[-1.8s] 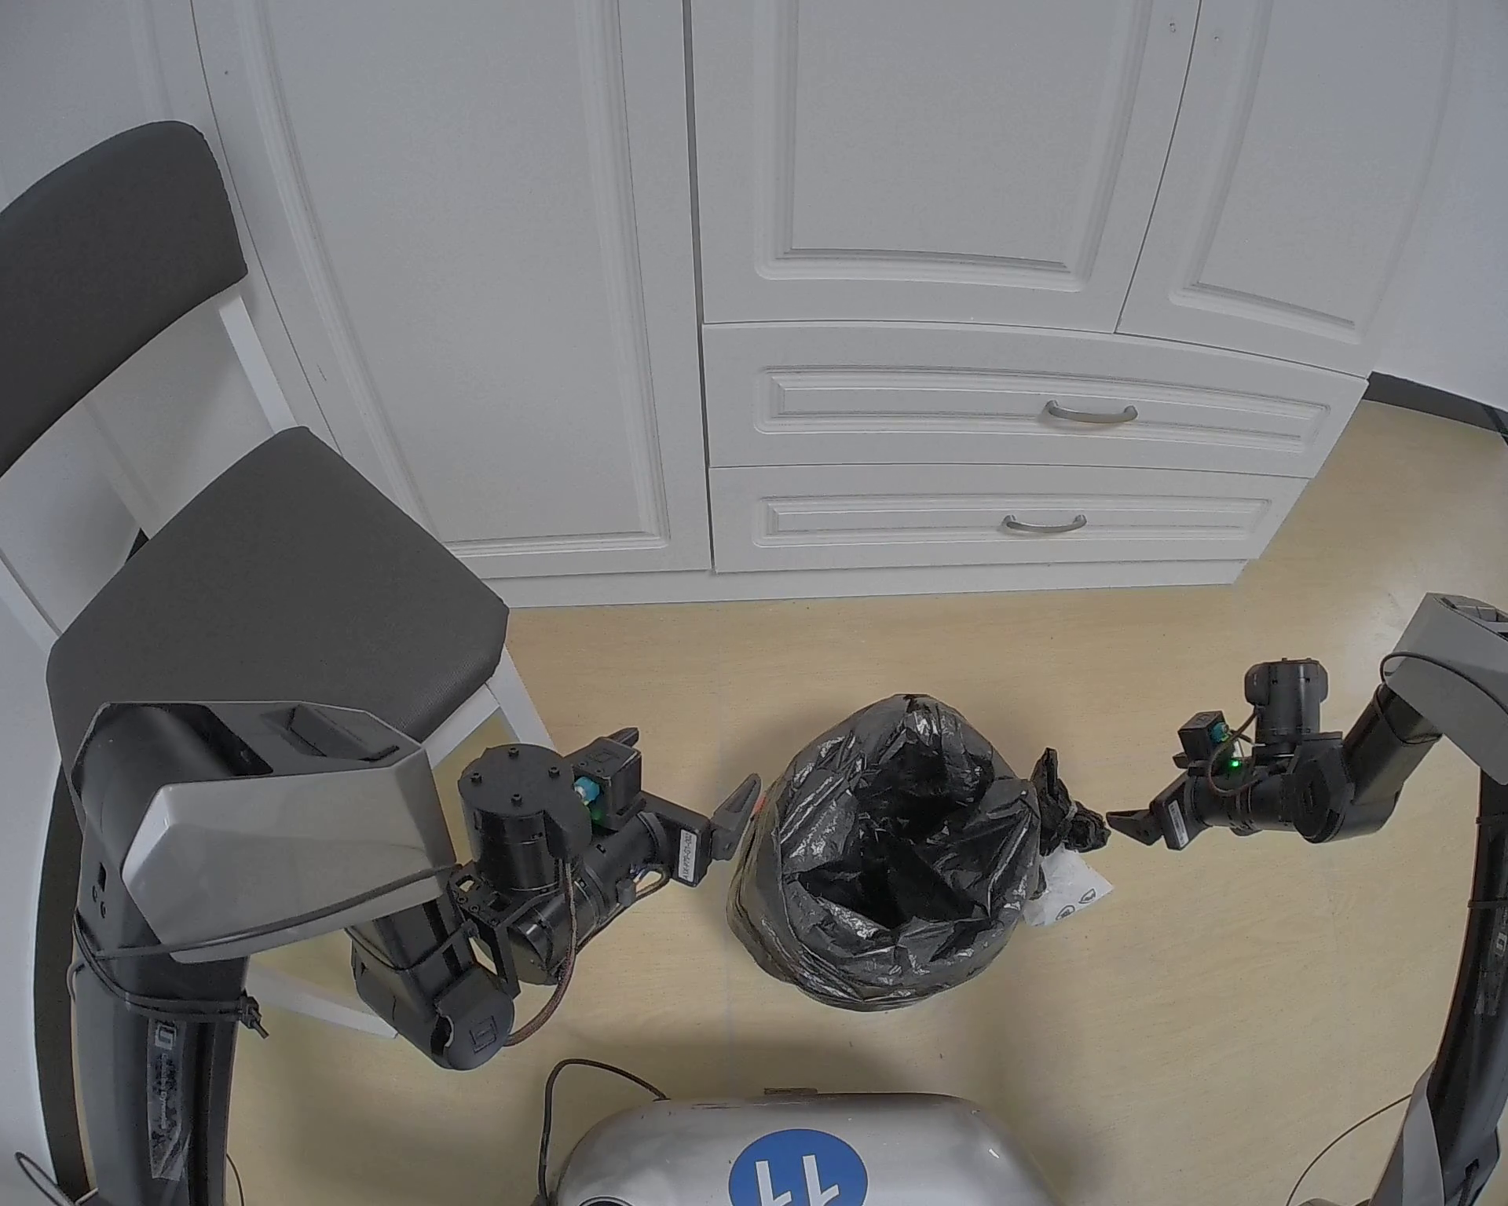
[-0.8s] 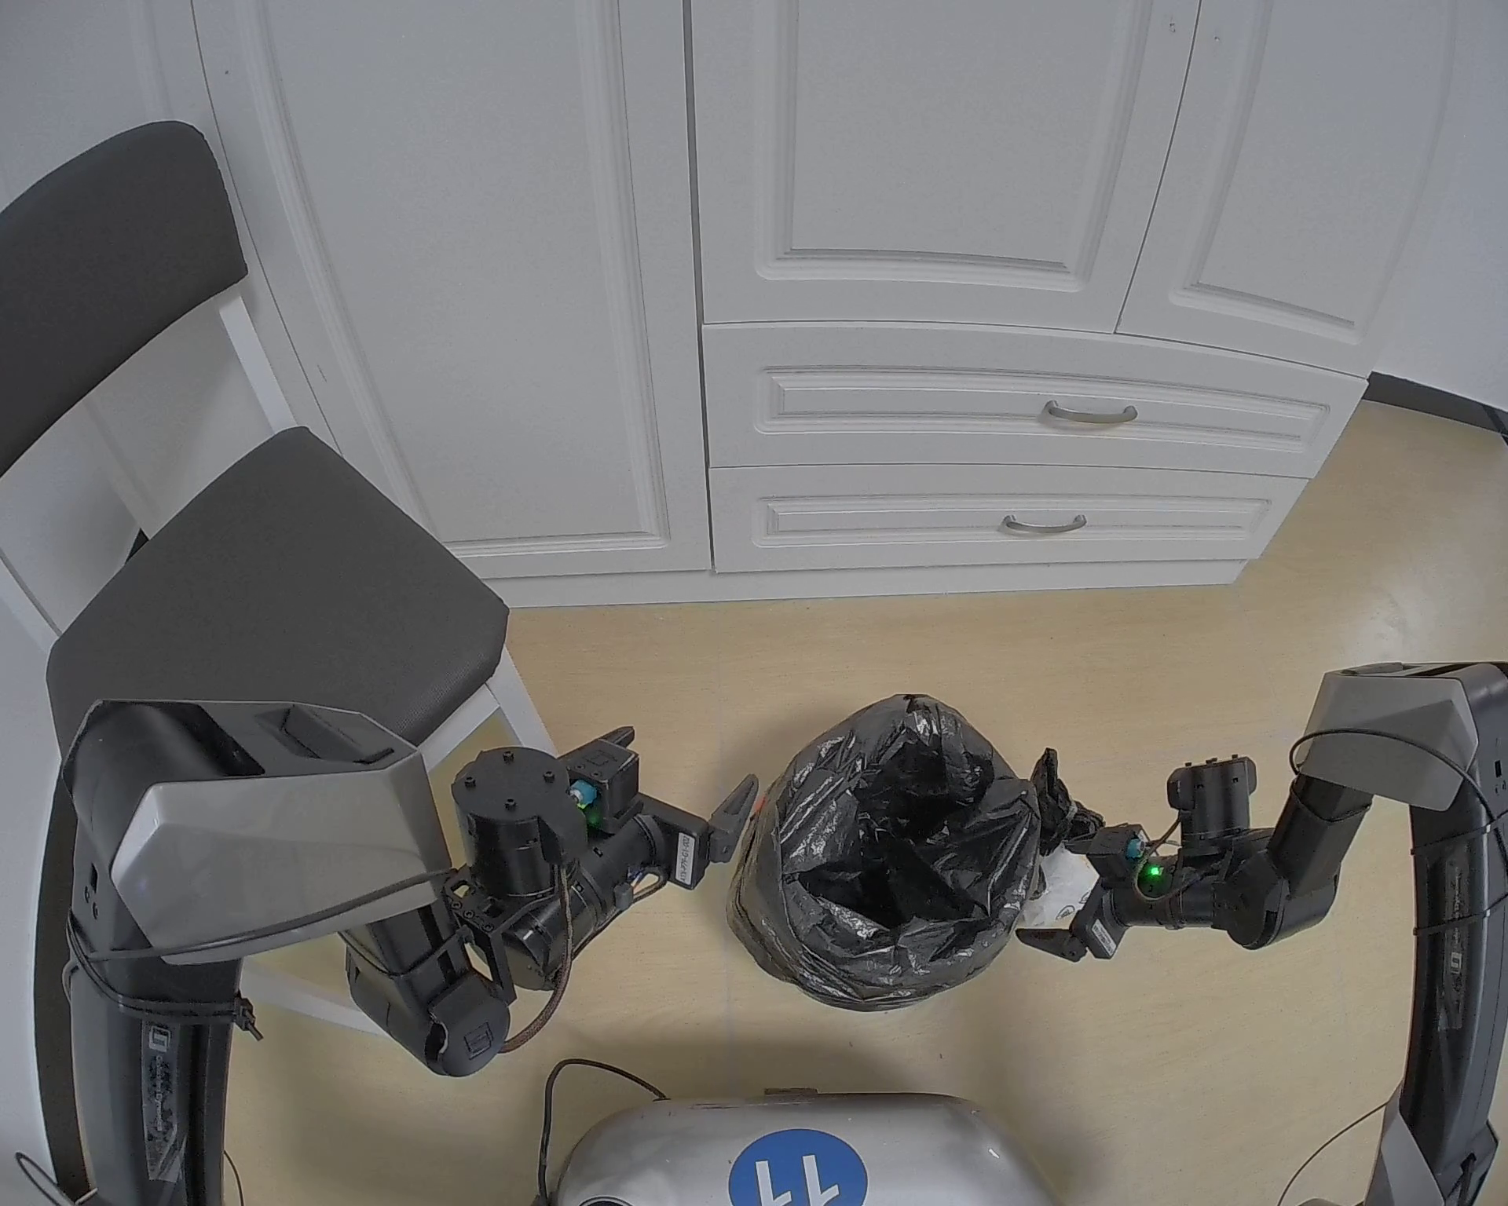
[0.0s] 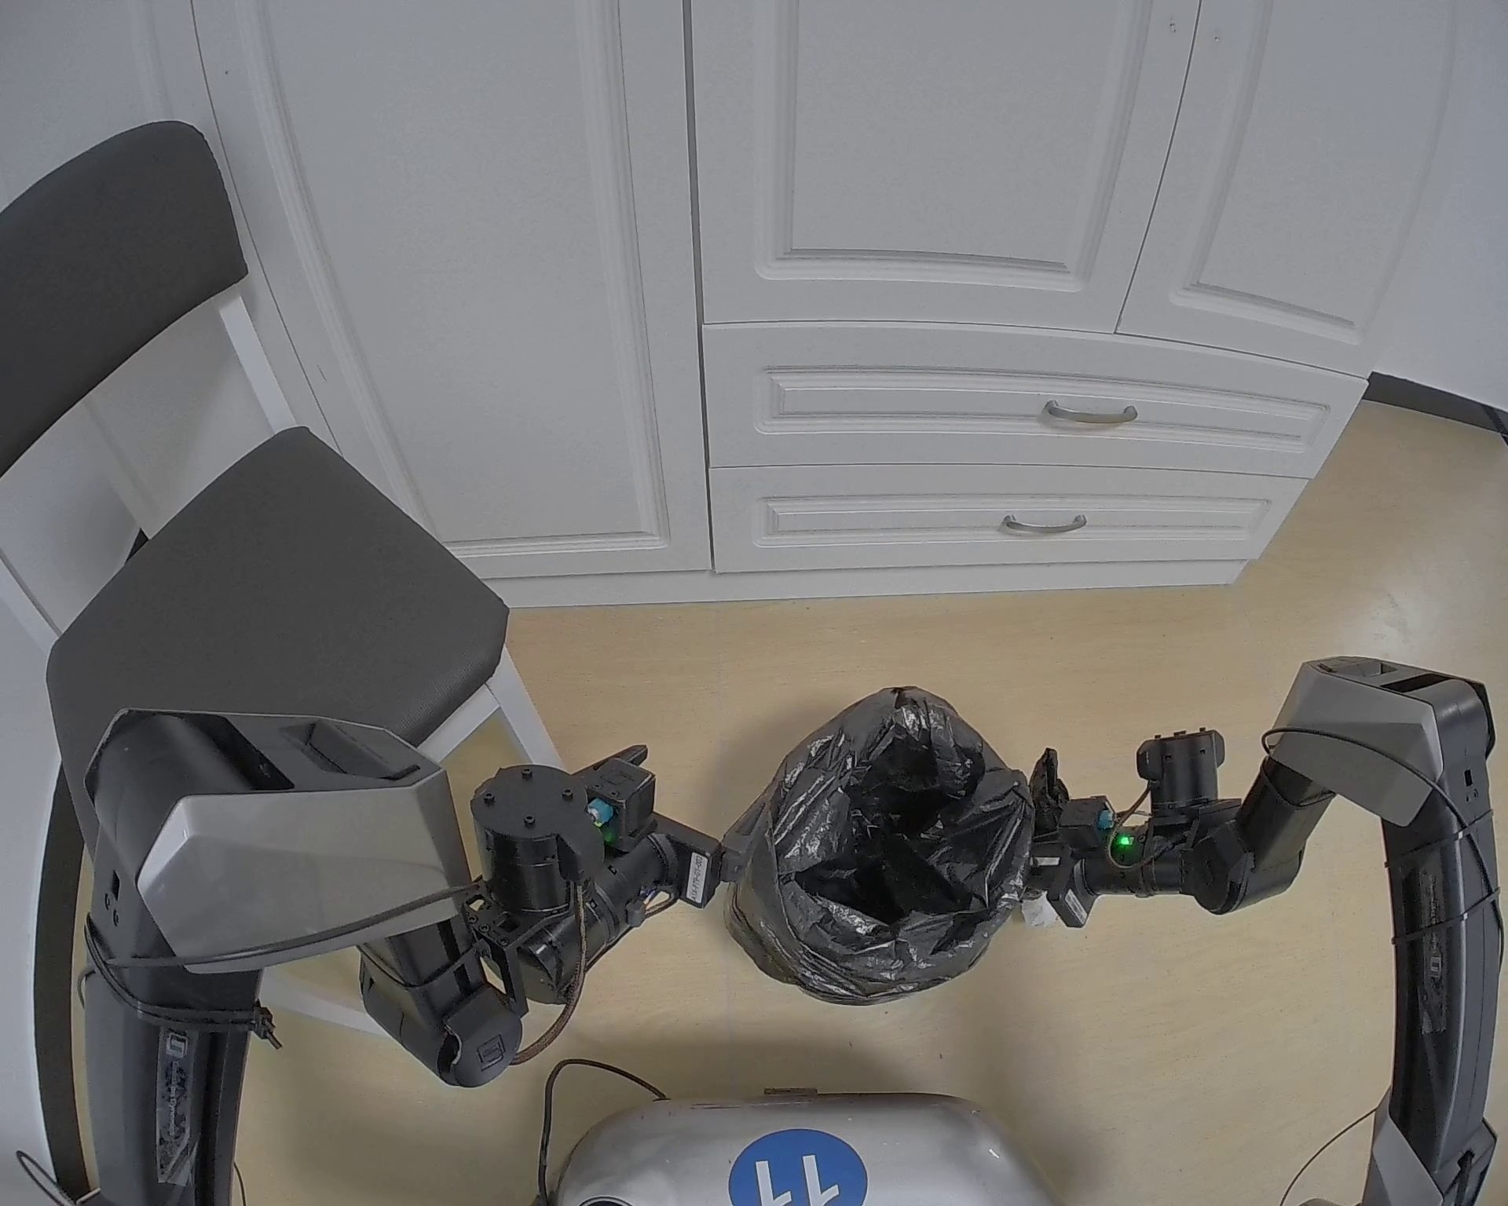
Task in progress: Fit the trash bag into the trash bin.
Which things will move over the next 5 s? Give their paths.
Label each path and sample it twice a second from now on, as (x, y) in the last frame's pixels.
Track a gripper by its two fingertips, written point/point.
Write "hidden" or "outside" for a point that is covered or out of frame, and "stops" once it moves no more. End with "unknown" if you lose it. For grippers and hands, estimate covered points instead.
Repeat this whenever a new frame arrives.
robot's right gripper: (1007, 872)/(1017, 851) (1012, 802)/(1015, 798) (993, 796)/(995, 793) (1000, 825)/(1015, 799) (1009, 897)/(1042, 821) (993, 933)/(1020, 850) (981, 936)/(1006, 850) (988, 900)/(1006, 851) (1000, 857)/(1001, 853) (982, 812)/(984, 809) (974, 863)/(998, 812)

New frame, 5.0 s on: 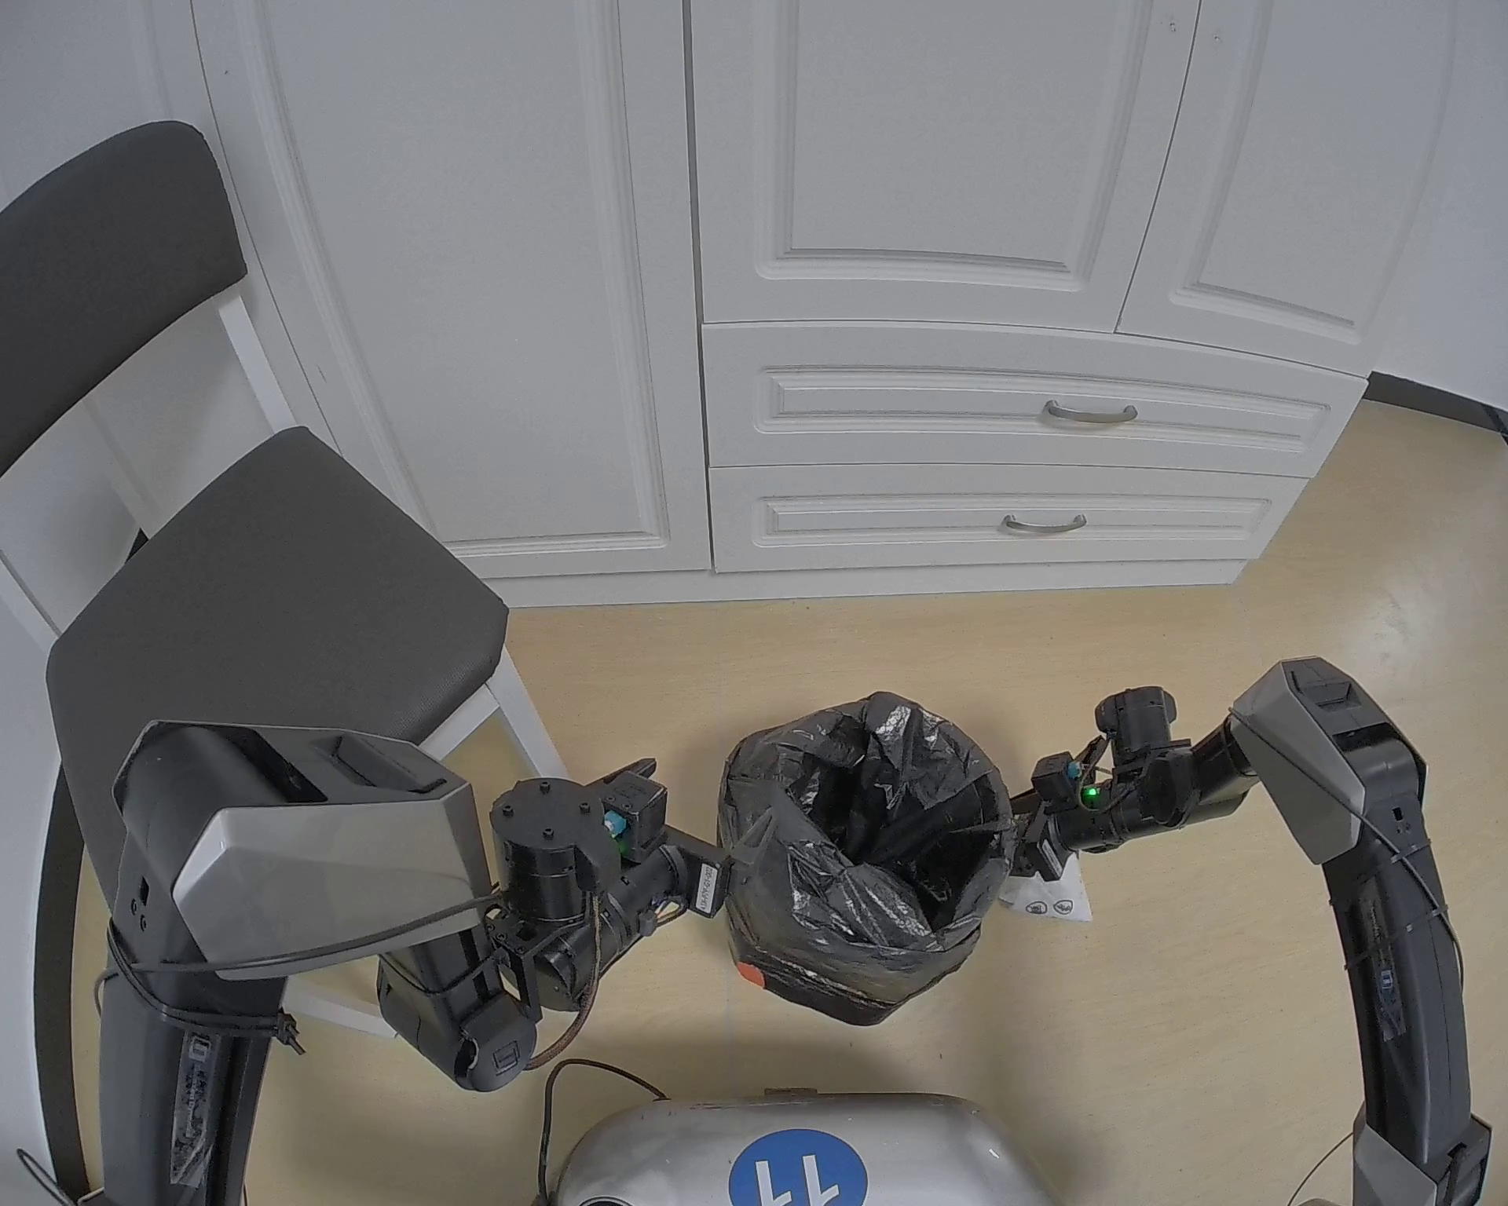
robot's left gripper: (653, 772)/(767, 820) (679, 803)/(789, 854) (731, 727)/(856, 756) (736, 741)/(852, 777) (715, 779)/(821, 814) (686, 864)/(793, 898) (701, 870)/(816, 900) (696, 868)/(815, 898) (698, 867)/(817, 898) (697, 851)/(816, 880) (627, 859)/(744, 906)
robot's right gripper: (974, 863)/(998, 812) (1014, 821)/(1045, 748) (1026, 773)/(1070, 678) (1027, 809)/(1071, 706) (987, 784)/(1040, 674) (958, 821)/(1008, 712) (887, 853)/(942, 748) (860, 928)/(902, 819) (845, 979)/(882, 866) (850, 997)/(886, 879) (797, 1047)/(826, 920)

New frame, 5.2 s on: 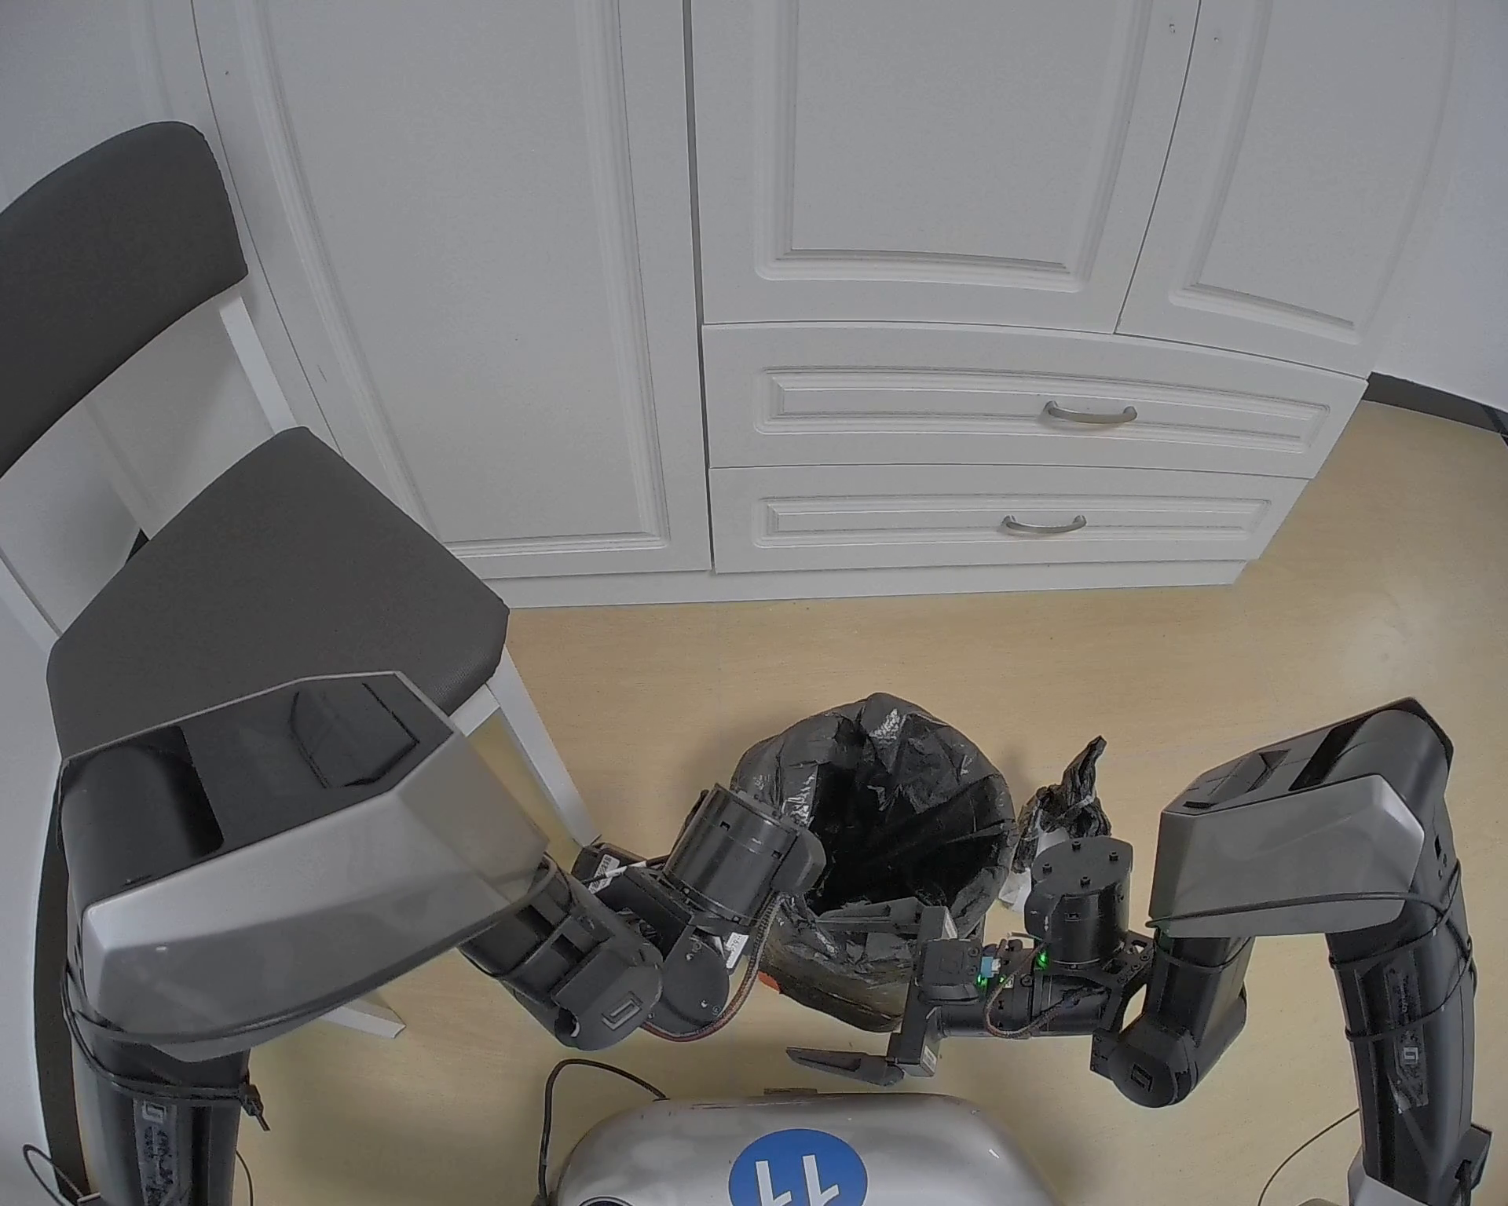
robot's left gripper: (607, 858)/(724, 908) (610, 856)/(728, 905) (611, 845)/(725, 896) (659, 787)/(779, 818) (681, 761)/(800, 779) (725, 782)/(841, 800) (659, 781)/(767, 797) (640, 776)/(749, 792) (635, 761)/(746, 776) (644, 741)/(759, 755) (651, 710)/(773, 726)
robot's right gripper: (792, 1051)/(821, 927) (809, 1024)/(840, 903) (821, 1014)/(851, 892) (908, 898)/(966, 802) (1021, 829)/(1120, 787) (1032, 810)/(1134, 775) (1036, 814)/(1137, 780) (1042, 818)/(1142, 784) (1046, 830)/(1145, 793) (1053, 821)/(1147, 795) (1039, 812)/(1121, 821)

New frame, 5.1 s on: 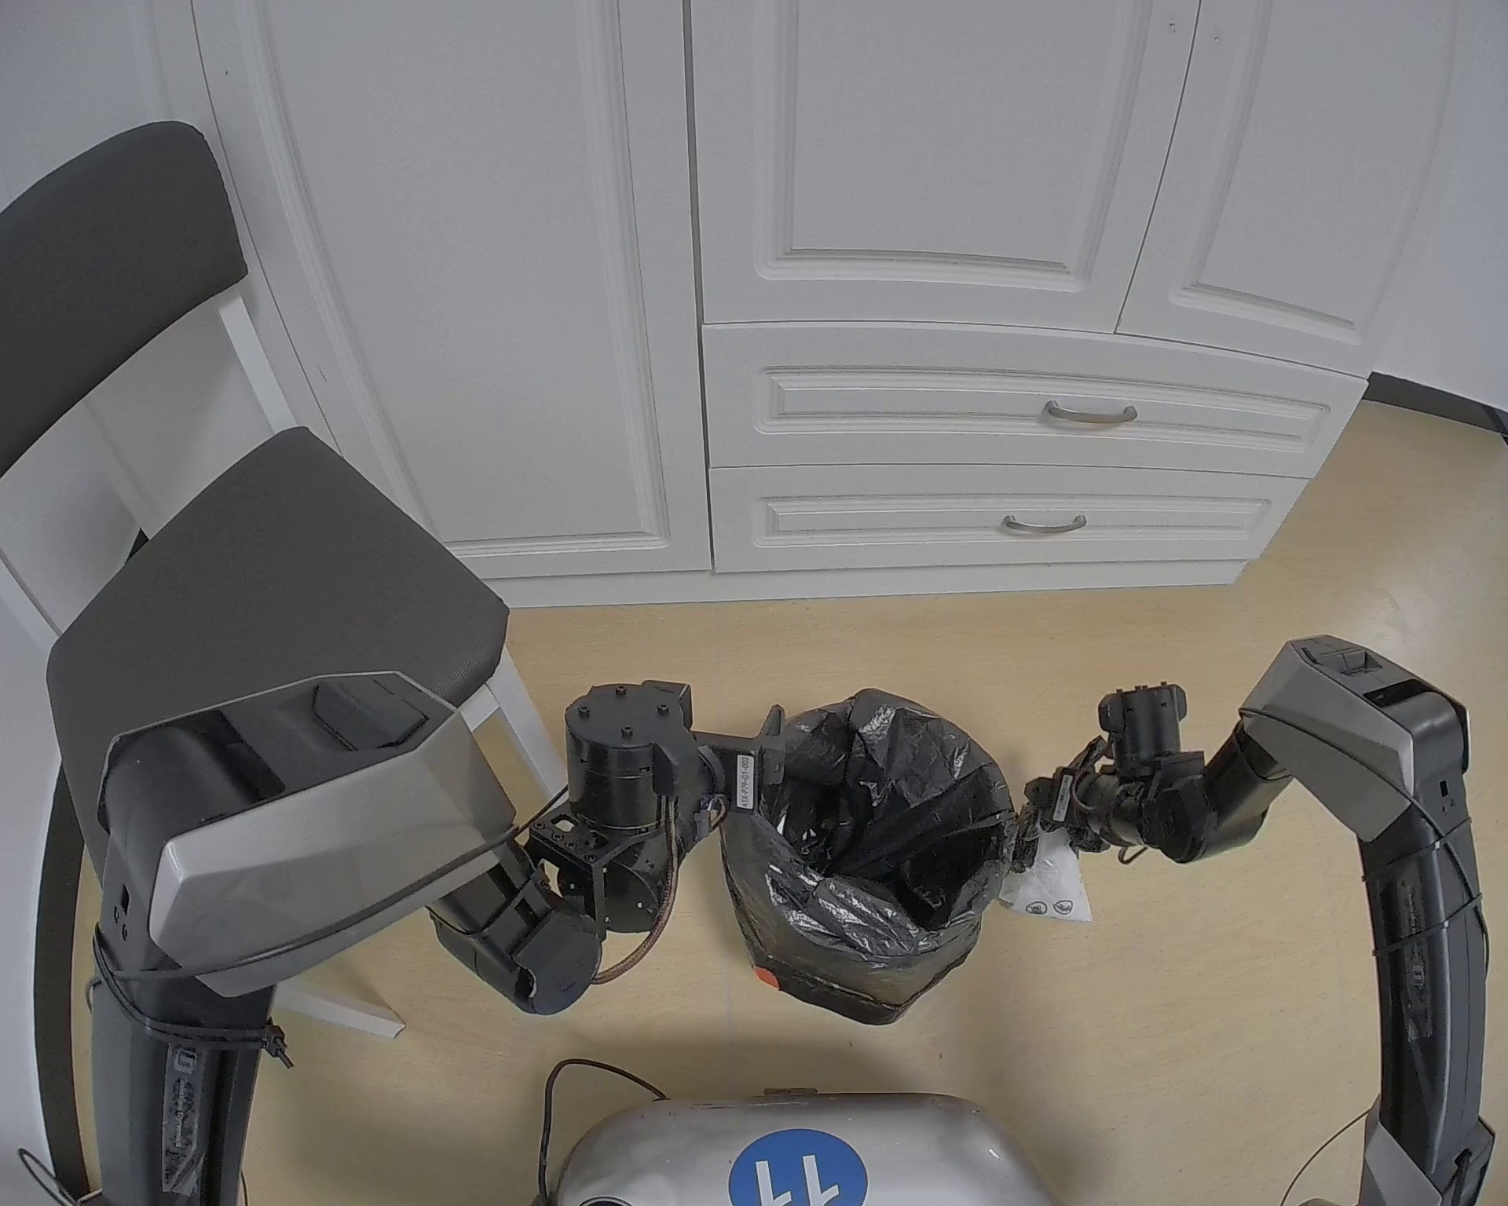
crumpled black plastic with white label: (1051, 839) (1051, 839) (1070, 787) (1068, 673) (980, 716) (908, 799) (867, 843) (858, 860) (850, 866) stops
robot's left gripper: (651, 703)/(774, 719) (646, 659)/(775, 685) (620, 625)/(757, 655) (590, 581)/(738, 617) (453, 494)/(604, 530) (386, 454)/(537, 480) (380, 449)/(531, 474) (382, 451)/(532, 475) (383, 456)/(533, 481) (382, 453)/(534, 478) (245, 380)/(401, 392)
robot's right gripper: (1032, 789)/(1113, 803) (1060, 774)/(1079, 779) (1106, 735)/(1110, 737) (1114, 582)/(1118, 583) (999, 635)/(1005, 635) (922, 697)/(928, 697) (876, 769)/(882, 768) (873, 793)/(883, 792) (845, 762)/(942, 757) (908, 695)/(1012, 690) (1147, 603)/(1249, 605)

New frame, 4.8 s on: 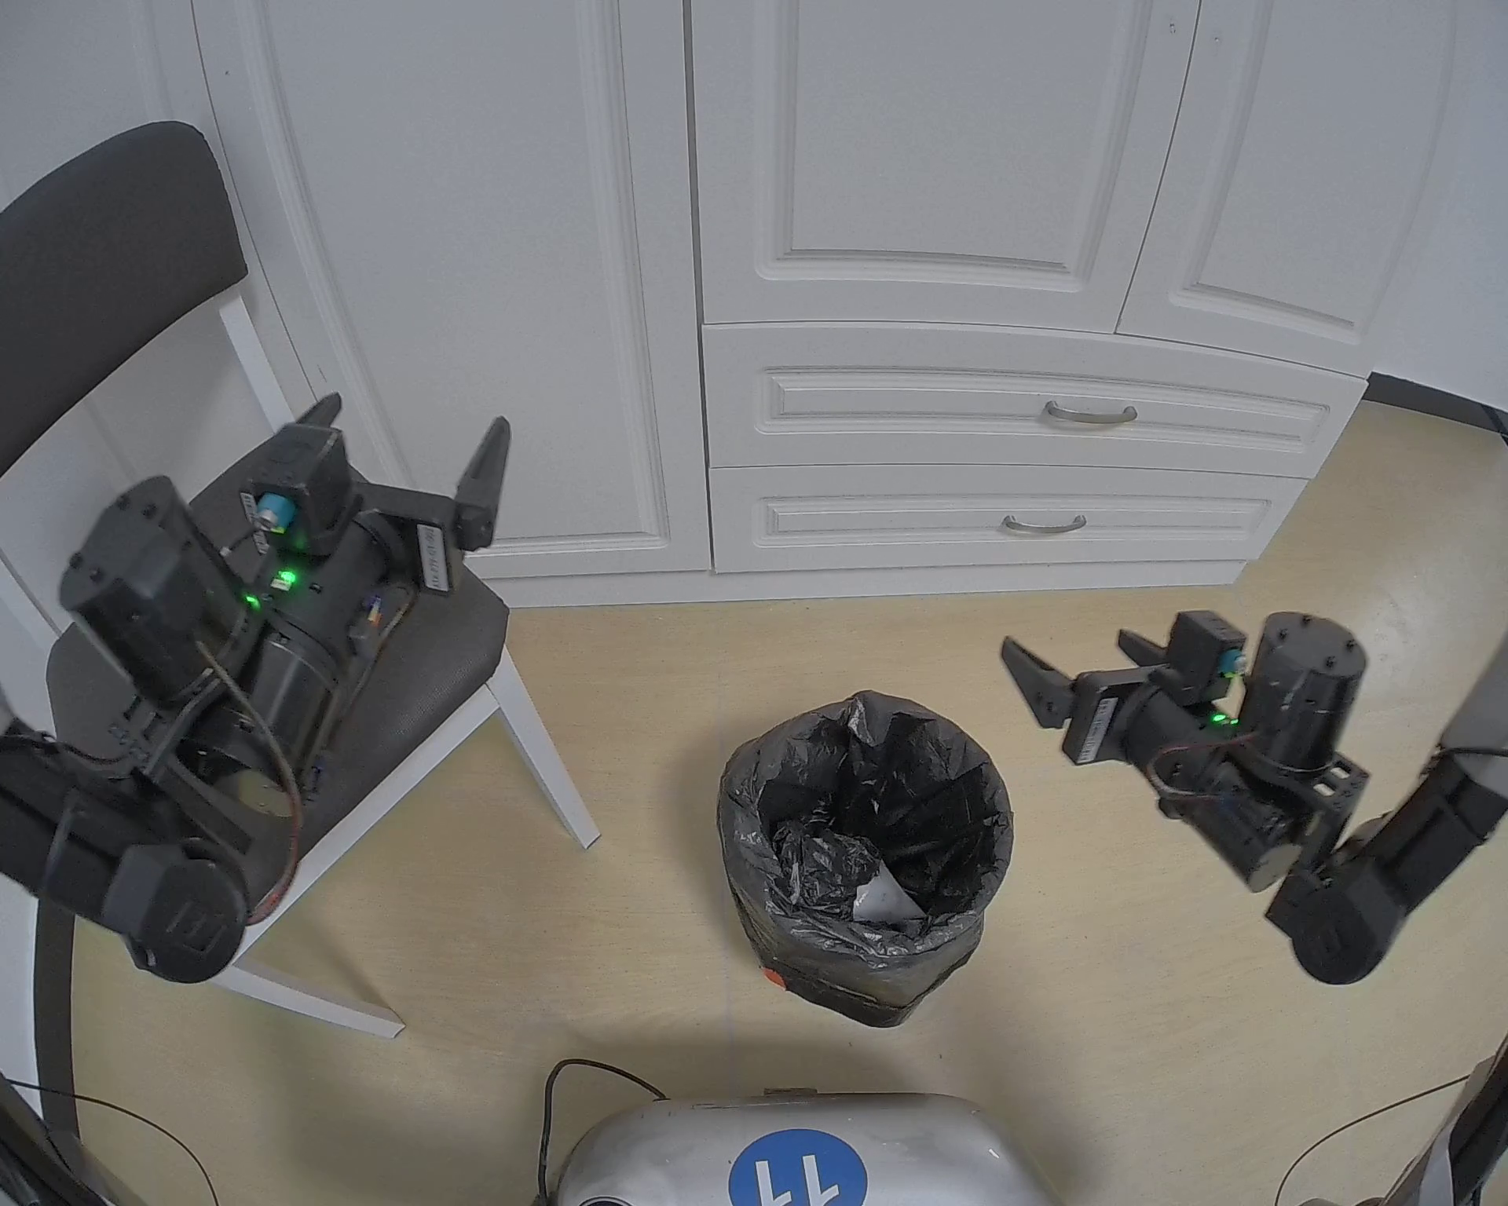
robot's left gripper: (338, 410)/(496, 434) (80, 365)/(217, 348) outside outside outside outside (5, 992)/(103, 1016) (57, 1019)/(168, 1069) (51, 1017)/(162, 1066) (20, 1011)/(118, 1032) (69, 1016)/(177, 1071)
robot's right gripper: (1011, 644)/(1121, 636) (1348, 476)/(1435, 508) outside outside outside outside outside (1498, 938)/outside (1422, 1007)/(1501, 954) (1397, 1034)/(1480, 977) (1398, 1032)/(1480, 978)

